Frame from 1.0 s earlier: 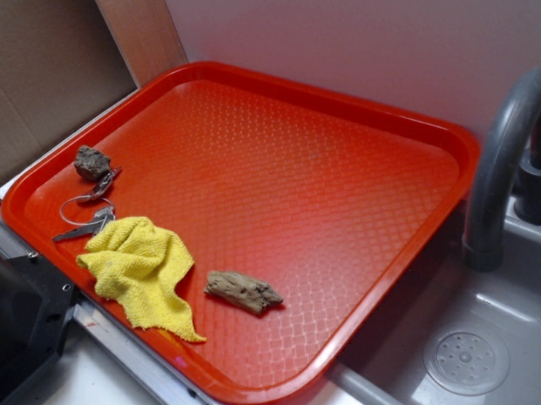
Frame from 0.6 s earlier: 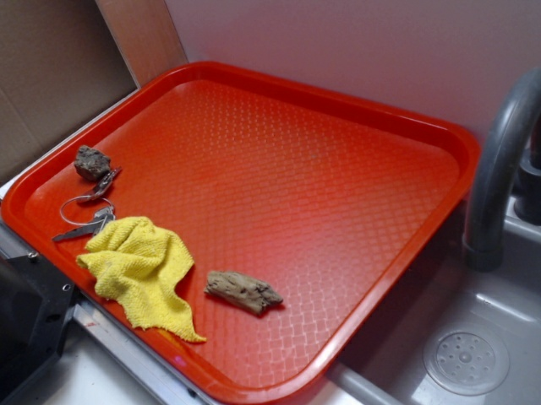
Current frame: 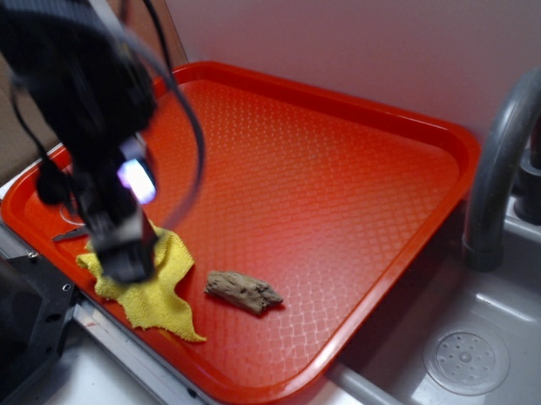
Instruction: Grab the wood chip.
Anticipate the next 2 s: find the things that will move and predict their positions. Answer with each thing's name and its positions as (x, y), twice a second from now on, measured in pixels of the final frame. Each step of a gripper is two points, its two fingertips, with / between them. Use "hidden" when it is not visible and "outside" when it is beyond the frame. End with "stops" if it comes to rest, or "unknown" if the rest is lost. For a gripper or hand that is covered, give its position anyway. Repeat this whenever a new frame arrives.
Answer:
brown wood chip: (243, 292) (246, 290) (249, 289) (199, 270) (150, 251)
yellow cloth: (140, 274) (140, 274) (140, 274) (122, 269) (103, 263)
black robot gripper: (129, 278)/(135, 246) (184, 304)/(192, 265) (238, 329)/(249, 283) (197, 298)/(205, 265) (155, 267)/(161, 246)

